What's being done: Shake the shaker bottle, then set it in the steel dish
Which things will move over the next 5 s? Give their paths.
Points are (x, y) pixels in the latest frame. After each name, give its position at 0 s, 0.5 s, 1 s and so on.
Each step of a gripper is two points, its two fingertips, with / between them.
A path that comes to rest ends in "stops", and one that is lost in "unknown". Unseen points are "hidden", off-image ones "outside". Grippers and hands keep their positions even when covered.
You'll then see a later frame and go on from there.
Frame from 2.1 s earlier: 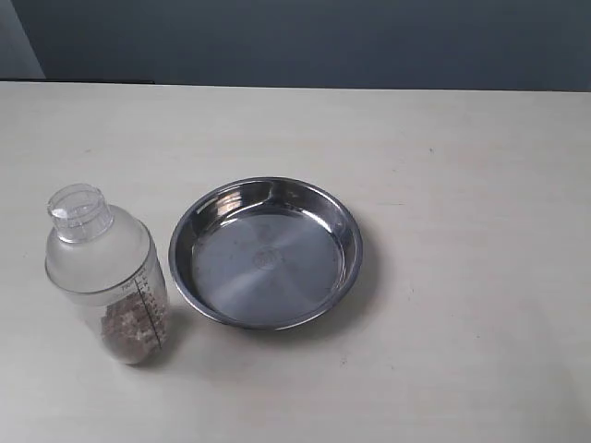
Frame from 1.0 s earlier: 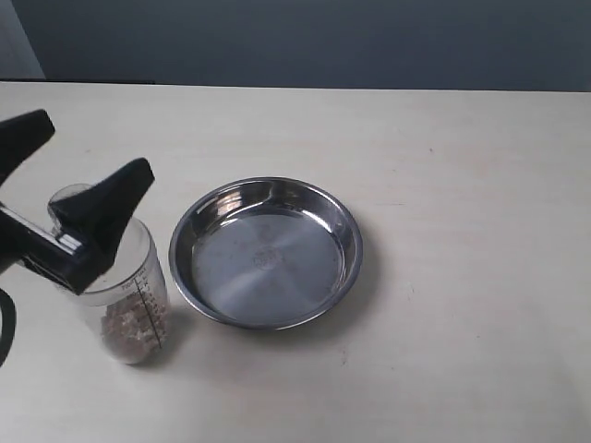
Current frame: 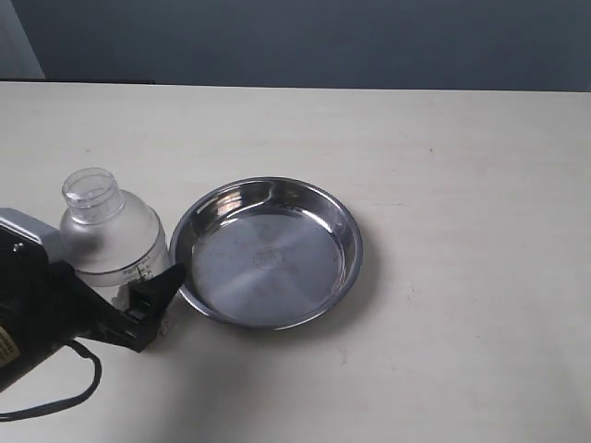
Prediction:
clear plastic shaker bottle: (120, 255) (125, 242) (113, 242) (94, 230) (108, 172) (167, 81) (217, 75) (238, 101) (252, 129) (267, 157) (272, 115)
robot's left gripper: (110, 230)/(185, 262) (122, 248)/(185, 273) (120, 249)/(184, 271) (97, 240)/(164, 257) (159, 162)/(216, 184) (168, 4)/(245, 38) (198, 11)/(279, 40) (229, 148)/(295, 182) (256, 133)/(324, 165) (251, 171)/(314, 205) (269, 100)/(340, 138)

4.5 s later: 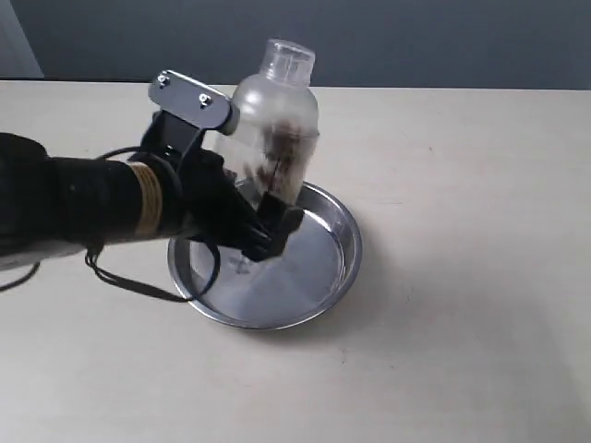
clear plastic shaker bottle: (267, 157) (272, 115) (275, 83) (271, 91) (266, 100) (269, 112) (271, 104) (276, 152) (280, 109) (275, 115) (207, 155)
robot's left gripper: (251, 171)/(314, 205) (269, 100)/(340, 138) (270, 157)/(334, 198) (263, 169)/(325, 211) (274, 122)/(341, 164) (261, 176)/(323, 216) (276, 101)/(346, 145) (272, 171)/(334, 211) (281, 133)/(346, 178) (266, 117)/(332, 164) (209, 170)/(272, 186)

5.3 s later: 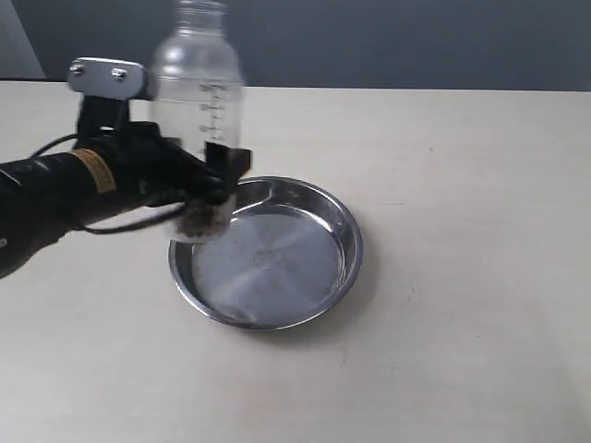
clear plastic shaker bottle: (199, 122) (275, 28) (305, 138) (299, 148) (293, 150) (286, 141) (279, 133) (273, 174) (280, 178) (276, 93) (279, 82)
robot's left gripper: (197, 145)/(261, 155) (280, 1)/(360, 37) (305, 151)/(366, 191) (282, 159)/(343, 195) (273, 34)/(348, 68) (283, 111)/(350, 142) (276, 95)/(346, 130) (265, 120)/(333, 150) (281, 152)/(342, 189) (260, 203)/(318, 234) (260, 225)/(316, 259)

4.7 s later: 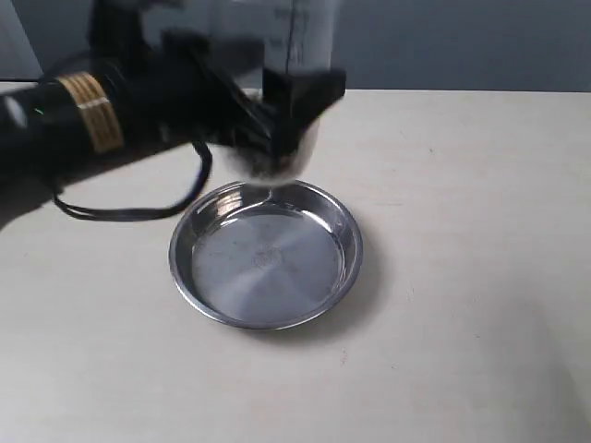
clear plastic shaker bottle: (273, 57) (282, 99) (291, 141) (291, 171) (279, 185) (266, 198) (261, 203) stops
robot's left gripper: (275, 59)/(348, 90) (281, 58)/(353, 100) (310, 146)/(367, 193) (272, 187)/(322, 217) (268, 185)/(318, 220) (267, 194)/(311, 236) (264, 174)/(309, 216) (262, 159)/(308, 203) (254, 115)/(304, 164) (206, 33)/(246, 65) (22, 51)/(22, 51)

